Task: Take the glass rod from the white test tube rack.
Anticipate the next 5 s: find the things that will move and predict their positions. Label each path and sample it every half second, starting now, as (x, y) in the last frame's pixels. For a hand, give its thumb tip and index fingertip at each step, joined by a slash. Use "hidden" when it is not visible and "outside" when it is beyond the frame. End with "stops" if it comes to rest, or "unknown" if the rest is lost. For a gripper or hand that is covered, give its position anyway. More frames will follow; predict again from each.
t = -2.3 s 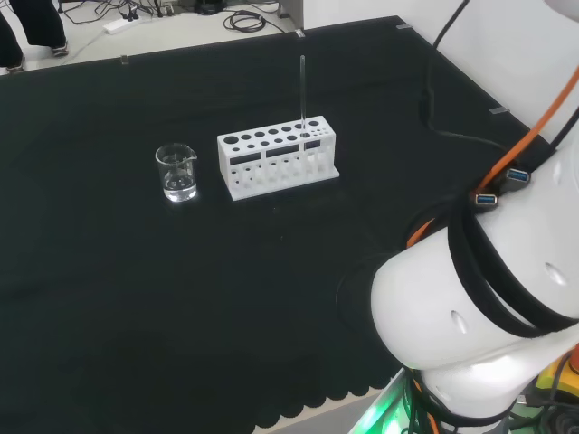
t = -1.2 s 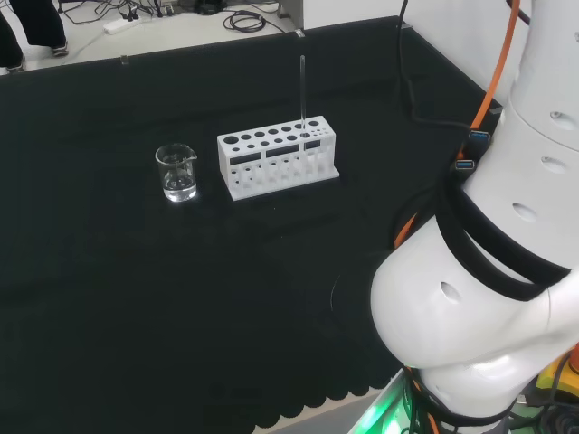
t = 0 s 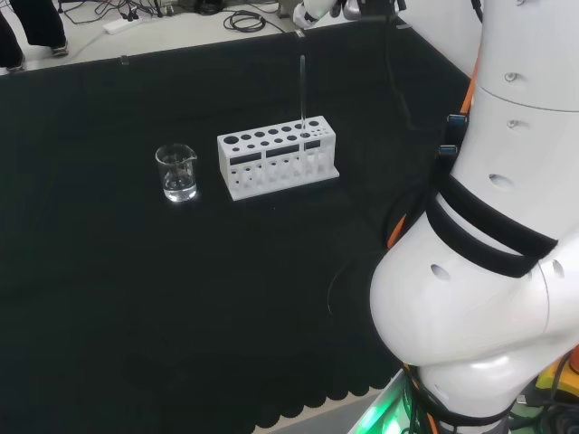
clear glass rod: (303, 110) (303, 110) (303, 110) (303, 110) (303, 110) (303, 110) (303, 110) (305, 110) (306, 99) (310, 74) (314, 47)
robot hand: (299, 22)/(334, 14) (301, 31)/(335, 28) (299, 39)/(334, 37) (292, 51)/(329, 51) (285, 56)/(324, 57) (282, 63)/(321, 64) (286, 71)/(321, 71) (302, 75)/(305, 74) (307, 61)/(303, 60) (310, 33)/(308, 32) (319, 5)/(316, 5)

